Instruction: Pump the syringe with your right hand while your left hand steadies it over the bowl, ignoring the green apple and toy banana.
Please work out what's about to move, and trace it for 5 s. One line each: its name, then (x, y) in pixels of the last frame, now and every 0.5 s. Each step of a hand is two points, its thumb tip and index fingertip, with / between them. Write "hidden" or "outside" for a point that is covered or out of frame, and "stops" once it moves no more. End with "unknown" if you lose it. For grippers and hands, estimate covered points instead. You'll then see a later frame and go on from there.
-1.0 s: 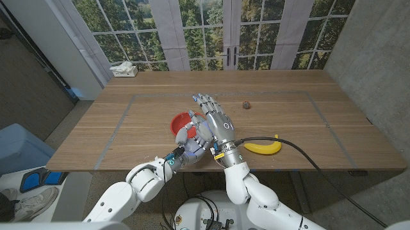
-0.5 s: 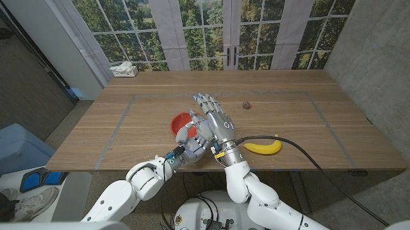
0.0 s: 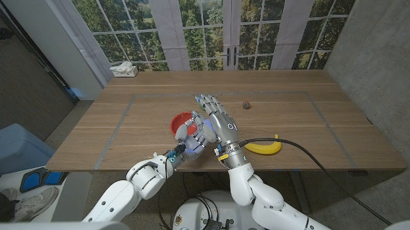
large clear plastic syringe: (204, 128) (202, 126) (206, 119) (209, 114) (209, 109) (210, 106) (214, 105) (217, 106) (219, 109) (220, 113) (220, 116)
left robot hand: (193, 119)/(193, 112) (193, 118)/(200, 109) (198, 114)/(208, 105) (201, 107)/(209, 103) (202, 103)/(209, 101) (209, 99)/(213, 97) (217, 97)/(217, 97) (223, 100)/(220, 98) (227, 104)/(222, 101) (229, 108)/(224, 104) (230, 111)/(224, 108)
right robot hand: (202, 120)/(197, 98) (205, 116)/(202, 94) (209, 107)/(211, 91) (218, 101)/(221, 90) (231, 97)/(233, 88) (241, 93)/(242, 84) (248, 90)/(248, 81) (252, 88)/(250, 79) (254, 88)/(253, 79) stops

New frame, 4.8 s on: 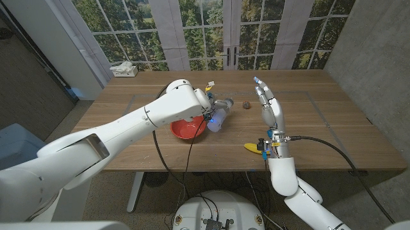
large clear plastic syringe: (220, 115) (220, 118) (219, 120) (219, 123) (226, 128) (239, 130) (244, 130) stops
left robot hand: (229, 109)/(224, 106) (230, 113)/(224, 110) (229, 117)/(223, 113) (229, 118)/(222, 116) (233, 115)/(219, 120) (235, 110)/(219, 114) (232, 98)/(222, 99) (228, 86)/(217, 85) (220, 76)/(212, 74) (210, 69)/(206, 67) (198, 66)/(196, 63)
right robot hand: (257, 88)/(255, 78) (257, 87)/(256, 77) (257, 87)/(256, 77) (256, 86)/(254, 77) (255, 86)/(254, 76) (254, 86)/(253, 75) (254, 86)/(252, 76) (251, 86)/(252, 76) (249, 86)/(251, 77) stops

